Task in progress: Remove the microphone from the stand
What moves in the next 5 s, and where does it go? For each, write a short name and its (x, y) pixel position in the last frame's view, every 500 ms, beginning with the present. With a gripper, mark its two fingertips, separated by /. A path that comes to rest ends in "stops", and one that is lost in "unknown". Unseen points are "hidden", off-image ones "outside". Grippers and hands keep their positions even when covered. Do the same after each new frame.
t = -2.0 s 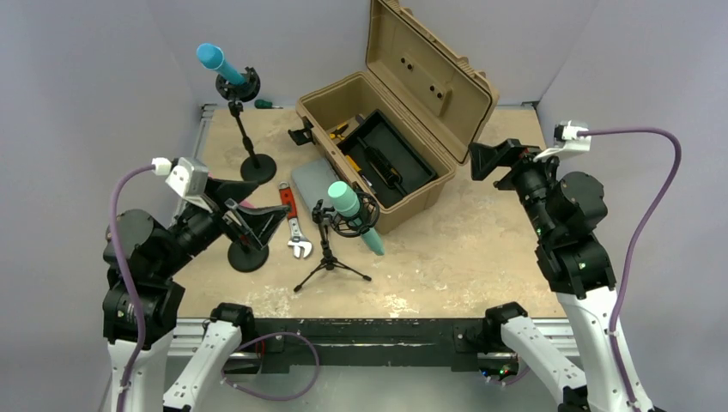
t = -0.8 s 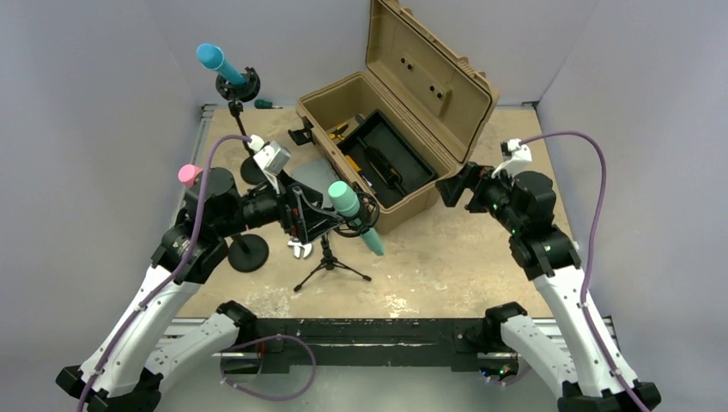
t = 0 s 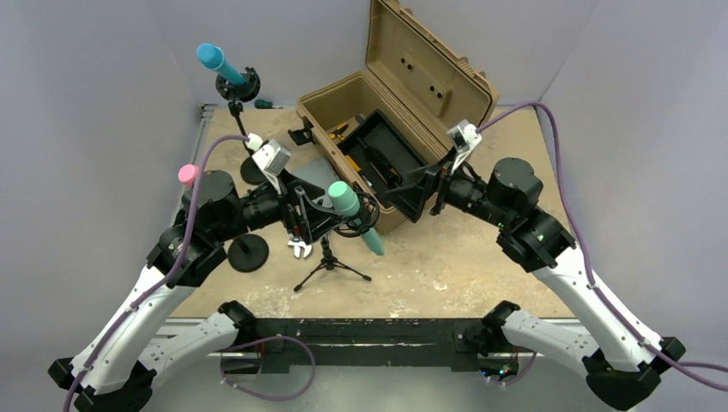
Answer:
mint green microphone: (355, 215) (355, 215) (355, 215) hidden hidden (352, 161) (475, 152) (462, 212) (445, 228) (446, 232) (440, 229)
robot's left gripper: (324, 192)/(346, 216) (294, 204)/(323, 222) (289, 216)/(318, 231) (291, 220)/(320, 234) (291, 220)/(320, 234) (290, 221)/(319, 235) (288, 223)/(317, 237) (282, 217)/(312, 233) (260, 196)/(293, 218) (271, 170)/(305, 200) (271, 180)/(304, 212)
robot's right gripper: (384, 194)/(405, 175) (319, 208)/(350, 182) (317, 210)/(357, 190) (327, 208)/(346, 196) (319, 185)/(339, 172) (309, 133)/(332, 118) (490, 109)/(506, 106) (446, 190)/(465, 189) (432, 199)/(447, 201) (452, 197)/(462, 204) (449, 195)/(455, 205)

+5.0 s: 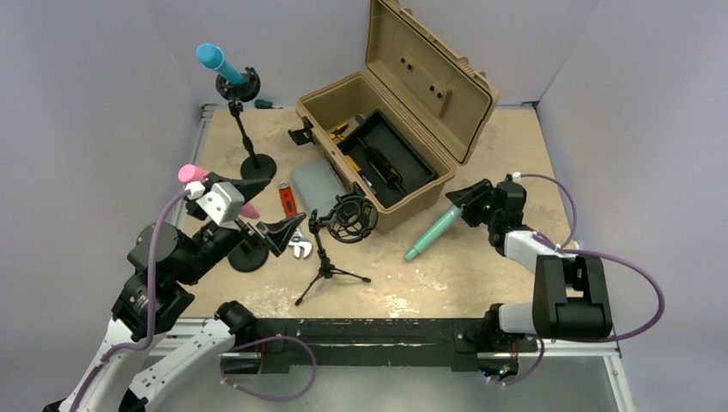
mint green microphone: (439, 229) (435, 234) (420, 227) (421, 228) (425, 231) (431, 236) (437, 246) (449, 260) (470, 298) (475, 313) (475, 313)
robot's left gripper: (271, 180)/(305, 211) (277, 181)/(309, 213) (281, 181)/(312, 213) (283, 181)/(314, 214) (284, 180)/(315, 212) (289, 214)/(312, 237) (311, 223)/(328, 240) (316, 221)/(331, 236) (317, 220)/(333, 234) (314, 220)/(334, 238) (320, 217)/(325, 222)
robot's right gripper: (448, 195)/(454, 205) (443, 203)/(449, 216) (440, 201)/(454, 222) (428, 217)/(449, 233) (405, 233)/(428, 240) (369, 259)/(386, 254) (337, 268)/(350, 263) (391, 243)/(415, 255) (426, 249)/(452, 273) (427, 228)/(452, 248) (335, 277)/(354, 267)

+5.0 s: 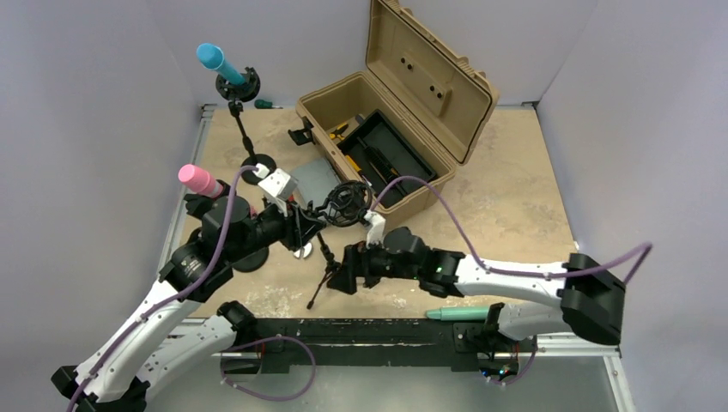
robot's left gripper: (318, 217)/(324, 222) (315, 221)/(322, 225) (326, 218)/(334, 222) (318, 219)/(341, 231) (288, 222)/(319, 241) (273, 187)/(308, 213) (278, 169)/(316, 200) (281, 179)/(317, 210) stops
robot's right gripper: (328, 282)/(347, 271) (310, 267)/(327, 261) (325, 265)/(332, 264) (333, 260)/(336, 259) (338, 248)/(342, 247) (339, 262)/(356, 255) (349, 251)/(356, 254) (344, 250)/(347, 256) (337, 248)/(340, 253) (336, 244)/(338, 248) (331, 244)/(333, 245)

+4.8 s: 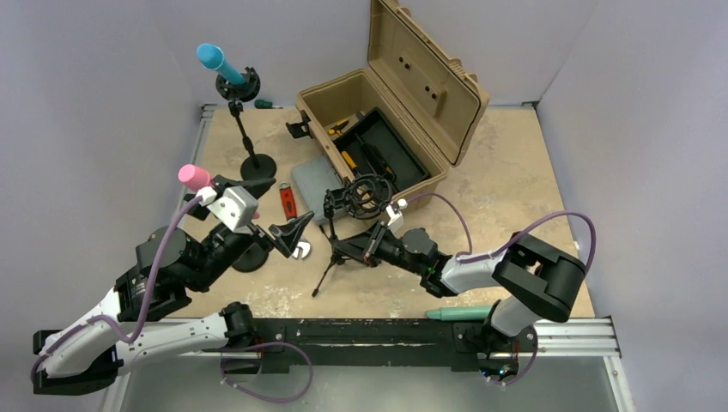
black tripod stand with shock mount: (347, 229) (335, 226) (336, 224) (341, 224) (342, 224) (342, 223) (338, 221) (337, 221) (334, 217) stops
robot's left gripper: (277, 179)/(313, 210) (278, 179)/(313, 209) (281, 177)/(318, 206) (283, 177)/(320, 205) (291, 178)/(326, 207) stops
robot's right gripper: (335, 245)/(336, 246) (326, 242)/(329, 242) (326, 237)/(331, 236) (329, 244)/(345, 239) (339, 246)/(347, 245) (333, 243)/(339, 246) (326, 237)/(331, 240) (326, 236)/(331, 239) (324, 232)/(330, 235) (322, 229)/(329, 233) (321, 228)/(323, 229)

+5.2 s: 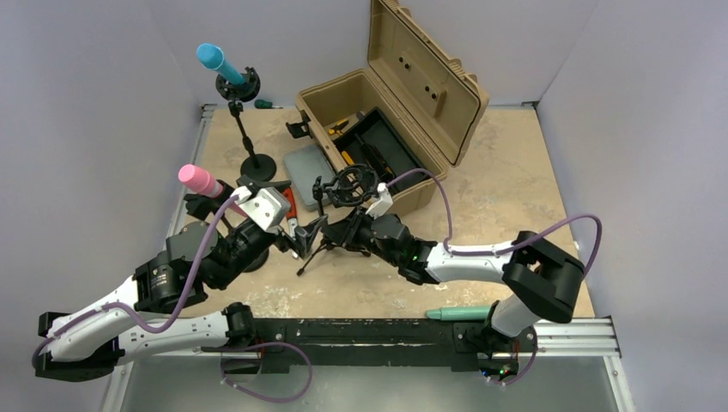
black tripod stand with shock mount: (336, 215) (341, 216) (344, 219) (346, 220) (346, 220) (344, 222) (340, 243) (340, 244) (340, 244) (336, 244) (331, 245)
robot's left gripper: (293, 182)/(327, 213) (295, 182)/(329, 213) (303, 190)/(339, 219) (302, 190)/(335, 200) (316, 187)/(335, 189) (320, 193)/(331, 194) (304, 233)/(322, 234) (273, 184)/(302, 193) (265, 190)/(295, 203) (228, 178)/(269, 188) (171, 191)/(216, 182)
robot's right gripper: (325, 229)/(328, 229) (333, 229)/(337, 228) (337, 253)/(356, 243) (357, 261)/(373, 253) (370, 260)/(385, 251) (371, 260)/(387, 252) (363, 260)/(380, 252) (354, 253)/(371, 245) (347, 254)/(362, 245) (353, 250)/(370, 242) (365, 238)/(383, 229)

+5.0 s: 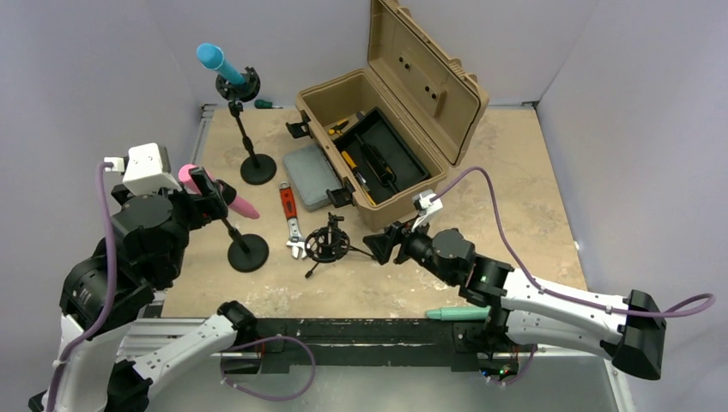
pink microphone: (217, 191) (221, 189) (227, 190) (236, 192) (248, 196) (248, 196) (248, 196) hidden (269, 197) (271, 200) (272, 203)
black round-base microphone stand: (232, 231) (232, 231) (235, 228) (242, 229) (256, 232) (256, 232) (256, 232) (258, 233) (267, 237) (272, 240) (275, 242)
robot's left gripper: (171, 191)/(216, 182) (194, 170)/(213, 164) (206, 174)/(224, 166) (214, 180)/(231, 171) (221, 186)/(237, 176) (192, 183)/(234, 170) (134, 239)/(177, 233) (173, 238)/(217, 236) (218, 237)/(255, 240) (232, 218)/(270, 228) (243, 215)/(276, 229)
robot's right gripper: (365, 238)/(383, 229) (365, 232)/(383, 221) (338, 231)/(355, 217) (325, 233)/(342, 218) (311, 236)/(328, 220) (266, 211)/(289, 187) (214, 203)/(242, 176) (231, 190)/(242, 180) (250, 197)/(254, 180) (250, 211)/(249, 193) (249, 209)/(248, 191)

